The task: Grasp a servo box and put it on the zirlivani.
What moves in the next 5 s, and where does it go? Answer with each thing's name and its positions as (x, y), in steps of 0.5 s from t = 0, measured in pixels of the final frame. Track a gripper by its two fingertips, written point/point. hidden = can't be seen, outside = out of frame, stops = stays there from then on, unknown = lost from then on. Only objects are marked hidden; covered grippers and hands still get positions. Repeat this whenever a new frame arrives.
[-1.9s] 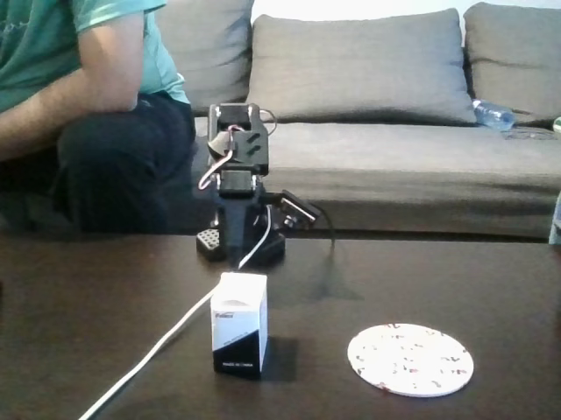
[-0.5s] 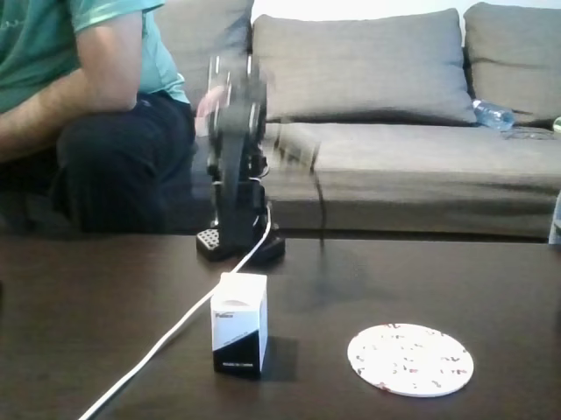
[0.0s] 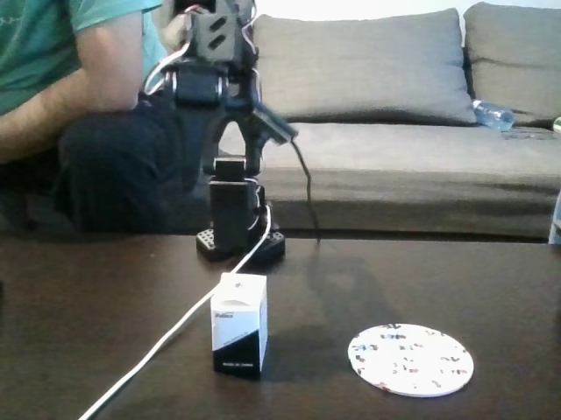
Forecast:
black and white servo box: (239, 325) (239, 325) (239, 325) (239, 325) (239, 325) (239, 325) (239, 325) (239, 325) (239, 325) (235, 324) (231, 315)
gripper: (188, 195)/(188, 195) (219, 207)/(253, 208) (220, 219)/(261, 220) (214, 238)/(276, 240) (200, 247)/(273, 250) (197, 261)/(269, 265) (206, 273)/(276, 277) (211, 297)/(282, 302) (218, 303)/(280, 307) (218, 304)/(258, 307) (218, 300)/(255, 303)

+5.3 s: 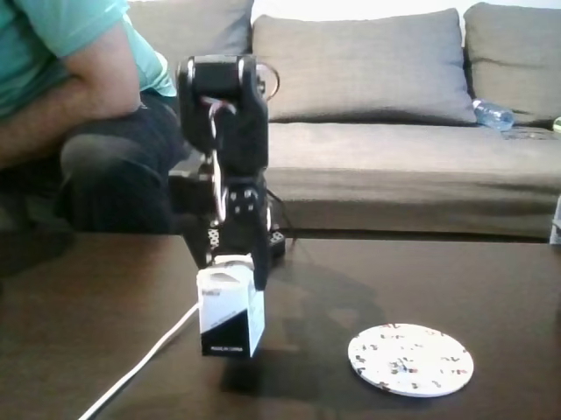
black and white servo box: (231, 306) (319, 280) (361, 270) (391, 284) (414, 309) (430, 321) stops
gripper: (216, 289)/(255, 292) (290, 270)/(330, 270) (341, 252)/(379, 251) (362, 274)/(398, 272) (379, 288)/(417, 286) (382, 281)/(441, 277) (393, 270)/(452, 265) (333, 199)/(356, 195) (229, 227)/(229, 227) (242, 274)/(242, 274) (237, 275)/(237, 275)

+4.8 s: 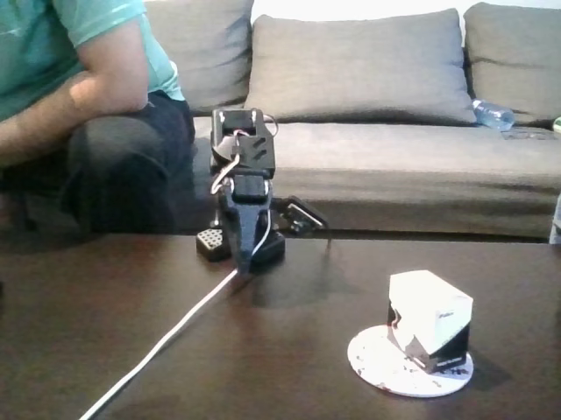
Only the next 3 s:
gripper: (242, 276)/(242, 276) (229, 276)/(229, 276) stops

